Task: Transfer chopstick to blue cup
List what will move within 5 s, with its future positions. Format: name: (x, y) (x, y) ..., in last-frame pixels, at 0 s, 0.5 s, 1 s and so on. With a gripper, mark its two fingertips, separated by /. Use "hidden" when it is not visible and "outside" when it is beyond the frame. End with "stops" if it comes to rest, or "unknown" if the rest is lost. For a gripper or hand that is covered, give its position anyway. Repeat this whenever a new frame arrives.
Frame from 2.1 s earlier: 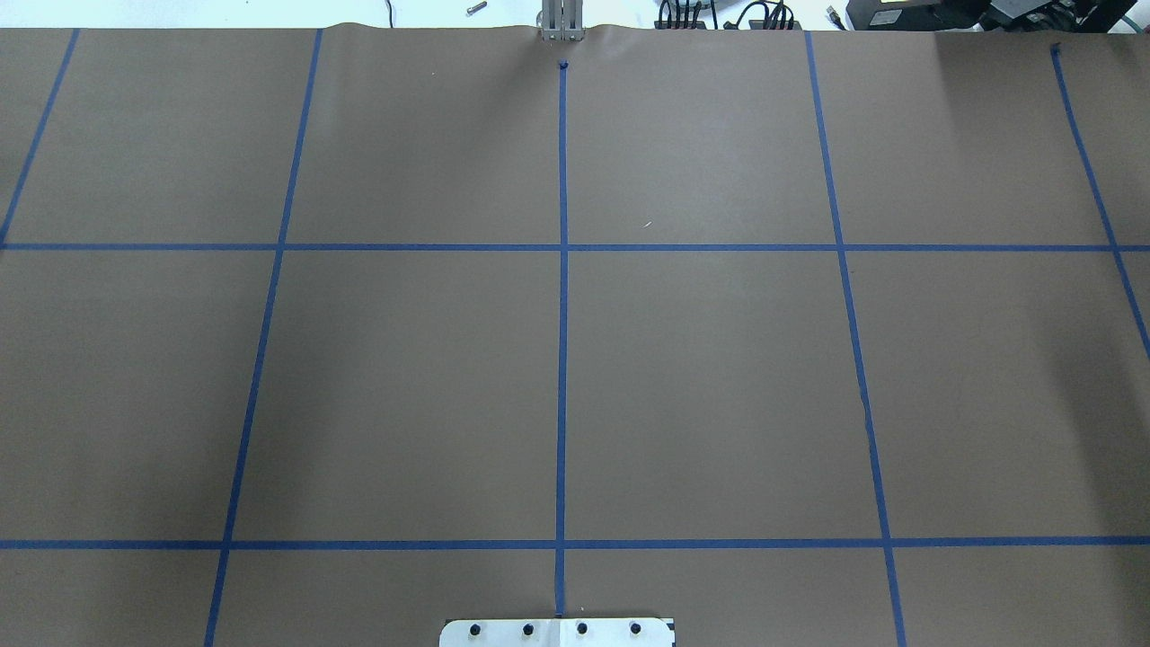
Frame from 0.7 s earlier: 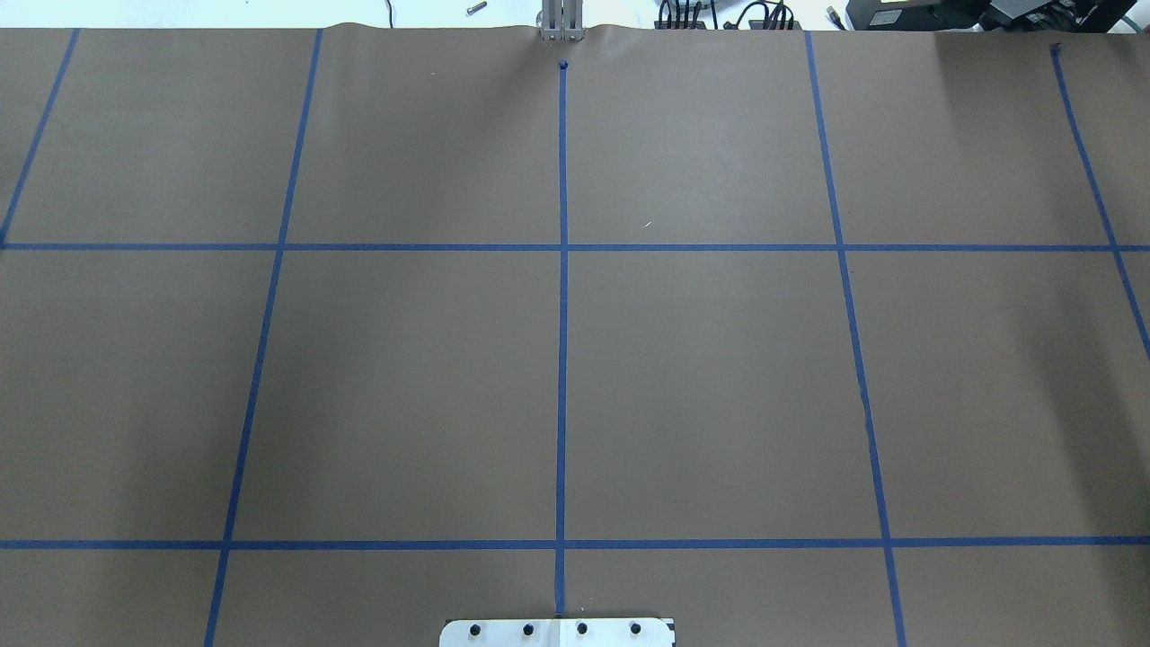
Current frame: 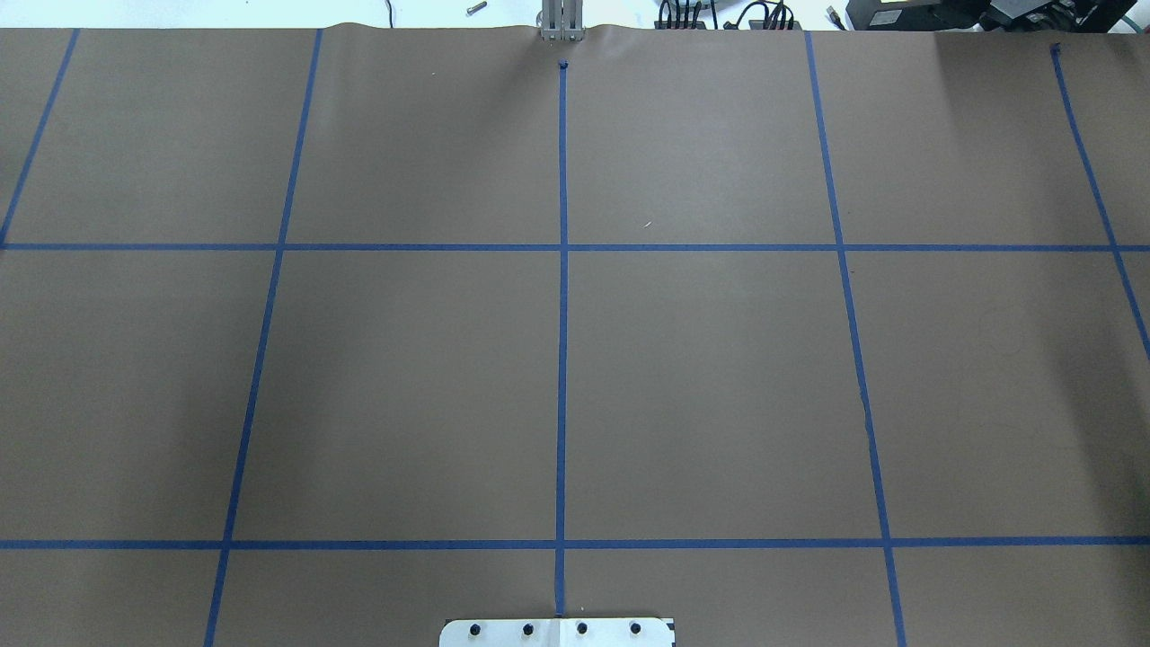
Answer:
robot's left gripper: outside outside outside outside outside outside outside outside outside outside (108, 129)/(112, 129)
robot's right gripper: outside outside (1134, 256)/outside (1106, 249)/outside stops

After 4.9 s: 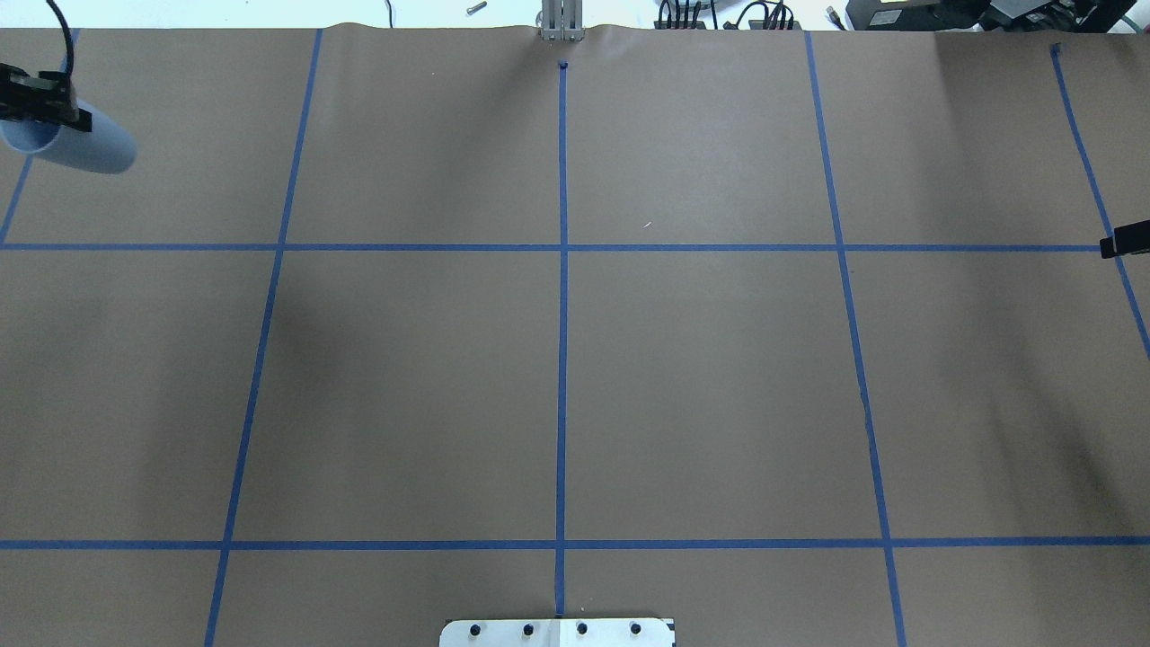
blue cup: (68, 138) (274, 192) (462, 271) (552, 320) (567, 340) (573, 352) stops
robot's left gripper: (85, 123)/(88, 123) (299, 173)/(303, 173) (489, 256)/(493, 255) (584, 312)/(587, 311) (595, 341)/(598, 340) (585, 349)/(603, 346) (578, 346)/(635, 340) (514, 303)/(597, 306) (273, 150)/(351, 178) outside/(64, 99) outside
robot's right gripper: (1108, 250)/outside (1109, 252)/outside (1110, 253)/outside (1110, 254)/outside (1110, 254)/outside (1110, 254)/outside (1110, 254)/outside (1110, 256)/outside (1131, 266)/outside outside outside

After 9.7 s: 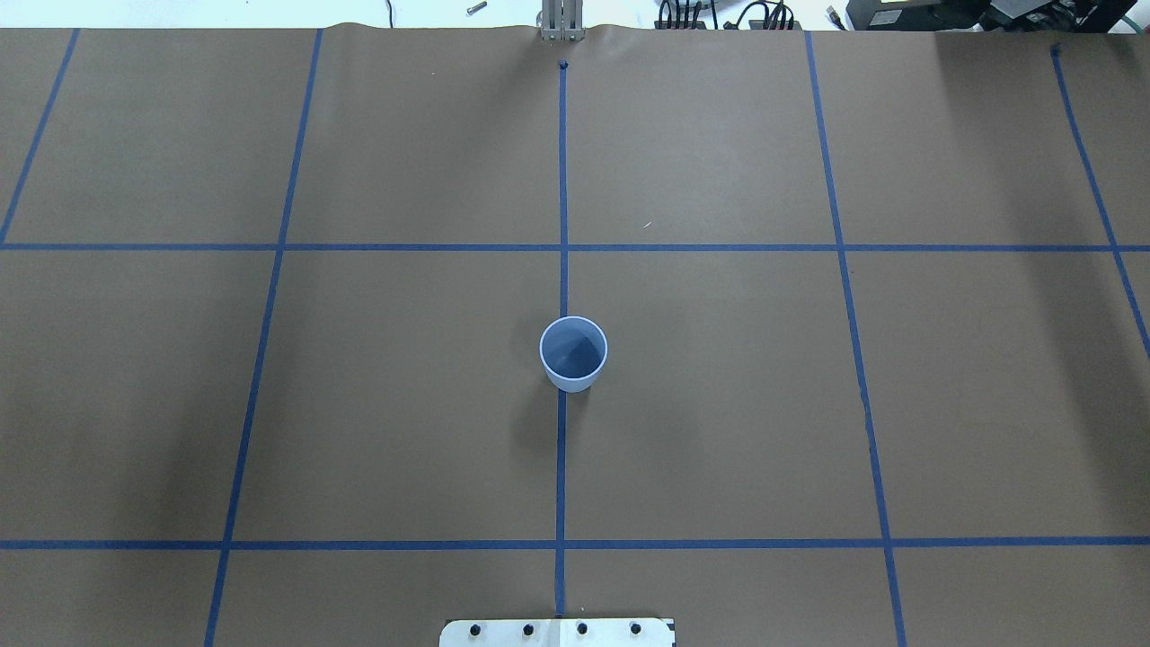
pink chopstick: hidden hidden hidden (782, 213) (724, 258) (666, 304) (637, 332) (625, 345) (614, 350) stops
robot's right gripper: outside outside (1030, 145)/(1030, 138) (815, 207)/(815, 200) (722, 259)/(722, 251) (683, 304)/(683, 297) (668, 334)/(668, 326) (644, 344)/(645, 337) (630, 370)/(631, 343) (607, 389)/(608, 304) (655, 282)/(667, 197)

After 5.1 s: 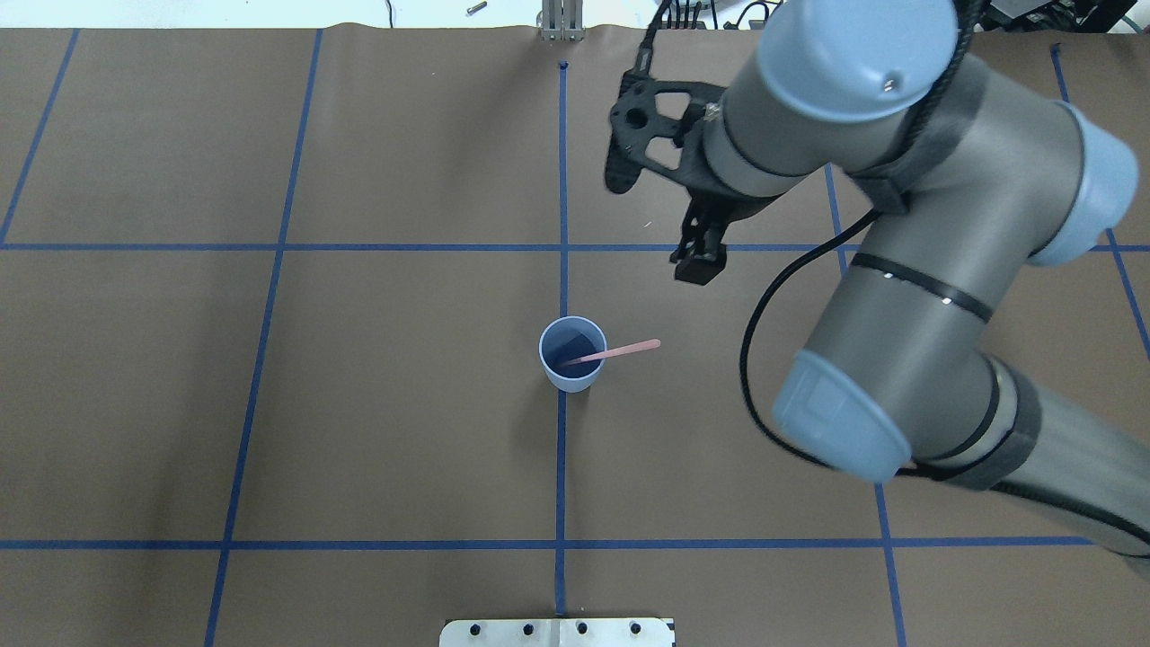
robot's right gripper: (677, 264)/(691, 180) (843, 151)/(869, 76) (981, 118)/(1008, 46) (1137, 143)/outside outside outside outside outside outside outside outside

